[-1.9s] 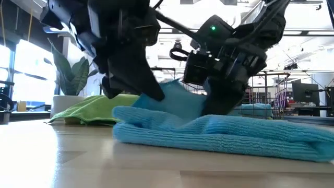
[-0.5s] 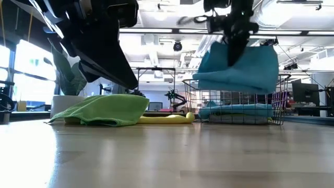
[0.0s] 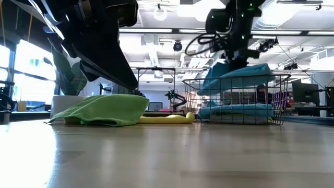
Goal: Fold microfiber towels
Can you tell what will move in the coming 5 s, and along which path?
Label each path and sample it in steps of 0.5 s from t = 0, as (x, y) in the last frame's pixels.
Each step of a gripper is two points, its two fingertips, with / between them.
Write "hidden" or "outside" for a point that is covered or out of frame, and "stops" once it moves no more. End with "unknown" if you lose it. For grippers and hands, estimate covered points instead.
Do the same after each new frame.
blue microfiber towel: (236, 79) (238, 98) (238, 106) stops
green microfiber towel: (103, 111) (103, 111) (103, 111) (103, 111) (98, 112) (94, 118) (97, 122) (91, 121) (61, 116) (44, 122) (42, 124)
yellow microfiber towel: (139, 119) (139, 119) (139, 119) (139, 119) (139, 119) (163, 123) (201, 130) (198, 130) (186, 127) (190, 128) (191, 128)
robot's left gripper: (135, 86)/(135, 86) (137, 87)/(137, 86) (140, 88)/(140, 87) (142, 99)/(142, 100) (122, 123)/(122, 123) (130, 130)/(130, 131) (179, 38)/(179, 36) (121, 82)/(120, 82) (7, 137)/(6, 137) outside (54, 54)/(53, 54)
robot's right gripper: (231, 83)/(231, 83) (232, 94)/(231, 94) (227, 82)/(224, 78) (230, 43)/(227, 50) (227, 17)/(220, 25) (223, 24)/(212, 31) (203, 33)/(197, 43) (213, 102)/(210, 104) (225, 136)/(222, 134) (230, 135)/(226, 133) (214, 99)/(211, 102)

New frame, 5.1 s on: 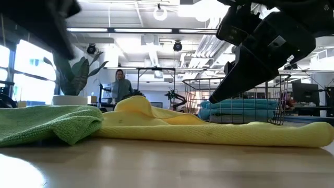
green microfiber towel: (42, 124) (26, 121) (21, 119) stops
yellow microfiber towel: (191, 128) (189, 128) (188, 128) (188, 128) (188, 128) (188, 128) (186, 128) (186, 127) (185, 126) (177, 118) (168, 108)
robot's left gripper: (70, 57)/(69, 57) (42, 133)/(41, 133) outside (79, 49)/(78, 49) (156, 64)/(150, 67) (163, 103)/(157, 108) (138, 109)/(131, 114) (129, 108)/(120, 113) (126, 109)/(125, 109) (136, 86)/(136, 86) (145, 44)/(145, 44)
robot's right gripper: (213, 98)/(211, 101) (220, 106)/(216, 107) (229, 113)/(224, 113) (254, 90)/(249, 92) (266, 95)/(262, 96) (268, 96)/(264, 97) (267, 97)/(264, 97) (264, 96)/(260, 96) (262, 96)/(259, 96) (227, 81)/(225, 80) (206, 96)/(204, 95)

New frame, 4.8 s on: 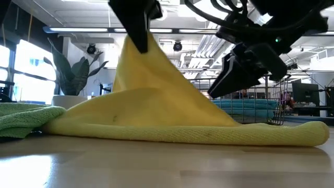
green microfiber towel: (22, 119) (22, 119) (22, 119) (22, 119) (22, 119) (22, 119) (29, 120) (35, 122) stops
yellow microfiber towel: (168, 109) (167, 108) (167, 108) (166, 106) (166, 103) (169, 101) (188, 85) (185, 55) (191, 57) (191, 61) (211, 79)
robot's left gripper: (143, 56)/(143, 56) (146, 44)/(146, 44) (143, 46)/(143, 46) (127, 39)/(127, 39) (124, 30)/(124, 30) (124, 29)/(124, 29) (126, 22)/(126, 22) outside outside (135, 3)/(135, 3) (126, 30)/(126, 30)
robot's right gripper: (212, 96)/(210, 94) (210, 98)/(207, 98) (213, 120)/(213, 116) (222, 131)/(220, 126) (251, 131)/(246, 129) (267, 130)/(265, 129) (262, 70)/(262, 70) (246, 14)/(246, 14) (268, 15)/(268, 15) (248, 22)/(248, 22) (299, 25)/(299, 25)

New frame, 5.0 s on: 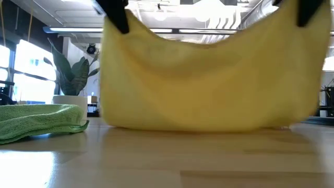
yellow microfiber towel: (211, 79) (201, 99) (206, 103) (206, 120) (206, 122) (205, 123) (202, 122) (202, 125) (204, 127) (204, 128) (210, 129)
robot's left gripper: (126, 30)/(126, 30) (53, 56)/(53, 56) (96, 86)/(96, 86) (109, 100)/(109, 100) (120, 105)/(120, 105) (121, 107)/(121, 108) (128, 95)/(127, 100) (113, 94)/(110, 100) (119, 104)/(113, 110) (99, 133)/(94, 138) (102, 138)/(97, 142)
robot's right gripper: (299, 25)/(299, 25) outside outside (301, 110)/(301, 110) (302, 125)/(301, 125) (295, 125)/(290, 123) (284, 94)/(279, 95) (301, 84)/(300, 88) (323, 113)/(329, 118) outside (313, 129)/(327, 138)

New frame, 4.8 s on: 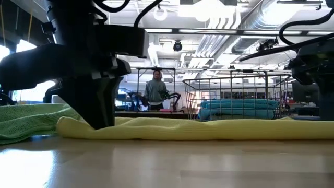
yellow microfiber towel: (205, 129) (219, 129) (234, 129) (257, 126) (261, 119) (243, 116) (229, 120) (223, 127) stops
robot's left gripper: (102, 137)/(97, 142) (103, 138)/(99, 142) (117, 115)/(116, 117) (104, 107)/(102, 109) (122, 96)/(122, 98) (120, 91)/(119, 93) (118, 89)/(118, 92) (122, 87)/(122, 90) (119, 104)/(118, 107) (106, 111)/(104, 111) (119, 83)/(120, 80)
robot's right gripper: (320, 128)/outside (312, 133)/(319, 138) (327, 140)/(327, 140) outside (287, 84)/(287, 84) (222, 81)/(222, 81) (195, 79)/(195, 79) (186, 55)/(192, 66) (242, 55)/(238, 53) (273, 84)/(271, 79) (263, 93)/(259, 94)

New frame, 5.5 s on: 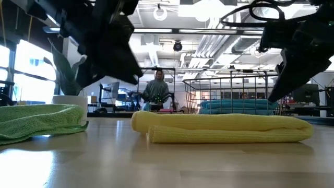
green microfiber towel: (35, 122) (35, 122) (34, 124) (38, 127) (44, 130) (50, 131) (61, 131) stops
yellow microfiber towel: (222, 128) (222, 128) (222, 128) (231, 128) (246, 128) (252, 128) (262, 121) (230, 110) (210, 103) (205, 100) (199, 97)
robot's left gripper: (136, 82)/(140, 76) (143, 99)/(152, 87) (139, 131)/(160, 110) (155, 129)/(182, 102) (173, 131)/(195, 112) (179, 135)/(181, 134) (224, 96)/(224, 96) (200, 89)/(200, 89) (190, 79)/(190, 79) (187, 76)/(187, 76) (187, 72)/(187, 72)
robot's right gripper: (273, 98)/(271, 101) (271, 98)/(269, 102) (270, 98)/(268, 101) (270, 98)/(268, 101) (270, 98)/(268, 101) (270, 98)/(268, 101) (270, 97)/(268, 101) (267, 95)/(266, 99) (247, 85)/(250, 88) (241, 87)/(241, 88) (223, 81)/(219, 83)

